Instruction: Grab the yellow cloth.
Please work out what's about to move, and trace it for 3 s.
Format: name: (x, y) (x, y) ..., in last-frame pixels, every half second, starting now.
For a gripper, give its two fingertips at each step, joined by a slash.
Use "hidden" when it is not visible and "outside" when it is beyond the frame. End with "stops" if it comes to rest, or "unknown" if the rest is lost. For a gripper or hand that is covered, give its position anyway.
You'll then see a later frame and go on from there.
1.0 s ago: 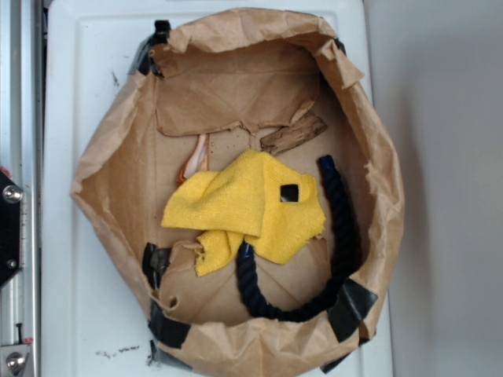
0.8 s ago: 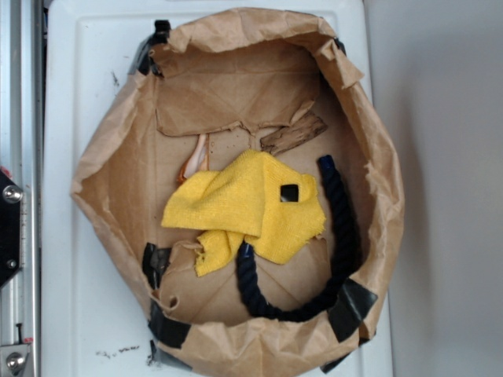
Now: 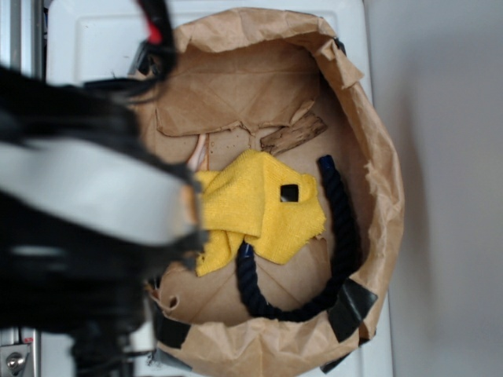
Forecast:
black robot gripper: (75, 177)/(75, 263) (232, 180)/(230, 270) (263, 181)/(261, 271) (249, 183)/(246, 264) (234, 185)/(231, 251) (240, 209)/(239, 224) (252, 204)/(250, 221)

